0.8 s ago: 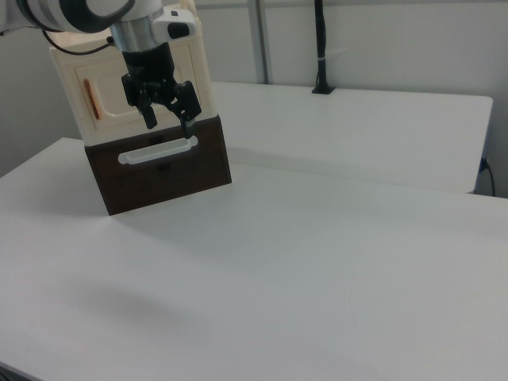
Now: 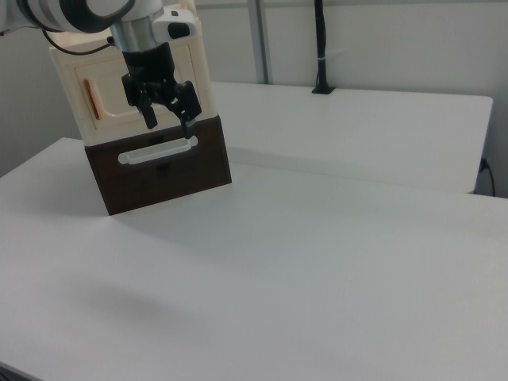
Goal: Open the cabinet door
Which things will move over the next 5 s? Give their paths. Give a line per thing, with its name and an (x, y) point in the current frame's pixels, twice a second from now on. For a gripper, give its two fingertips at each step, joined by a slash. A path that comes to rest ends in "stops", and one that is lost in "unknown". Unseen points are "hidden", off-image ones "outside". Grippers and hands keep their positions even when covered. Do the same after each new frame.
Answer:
gripper: (190, 137)/(156, 128) (192, 136)/(155, 130) (184, 131)/(141, 132) (150, 113)/(107, 119) (117, 96)/(95, 98) (102, 87)/(87, 89) (93, 87)/(78, 89) (95, 87)/(82, 89) (92, 87)/(86, 88) (92, 88)/(86, 88) (96, 96)/(90, 97)

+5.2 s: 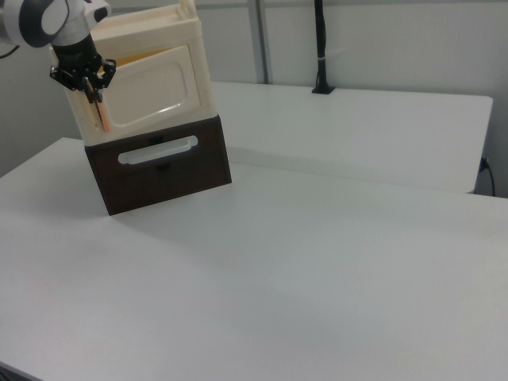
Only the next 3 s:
cream cabinet door with orange handle: (146, 93) (164, 98) (180, 97) (196, 95) (208, 94) stops
gripper: (101, 101)/(95, 101) (148, 118)/(133, 118) (219, 125)/(188, 122) (257, 116)/(215, 112) (261, 130)/(218, 122) (208, 131)/(166, 123) (180, 133)/(142, 125)

